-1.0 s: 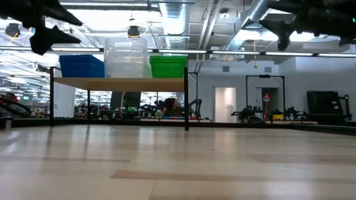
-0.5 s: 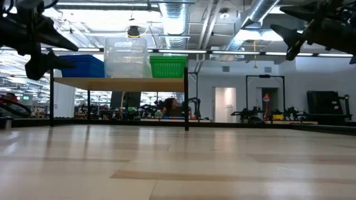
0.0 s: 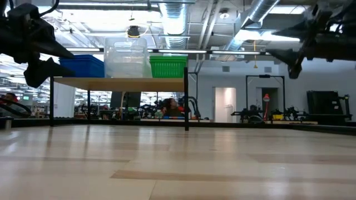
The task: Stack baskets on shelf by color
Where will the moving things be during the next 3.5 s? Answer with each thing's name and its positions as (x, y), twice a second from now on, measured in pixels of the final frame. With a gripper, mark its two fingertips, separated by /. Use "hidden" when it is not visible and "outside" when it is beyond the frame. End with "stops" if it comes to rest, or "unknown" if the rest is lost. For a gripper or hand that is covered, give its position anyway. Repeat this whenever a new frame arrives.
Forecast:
robot's left gripper: (75, 73)/(74, 58) (73, 74)/(74, 57) (80, 53)/(70, 35) (78, 48)/(65, 30) stops
robot's right gripper: (270, 34)/(264, 51) (272, 38)/(265, 54) (288, 42)/(272, 53) (288, 53)/(274, 65) (289, 59)/(275, 71) stops

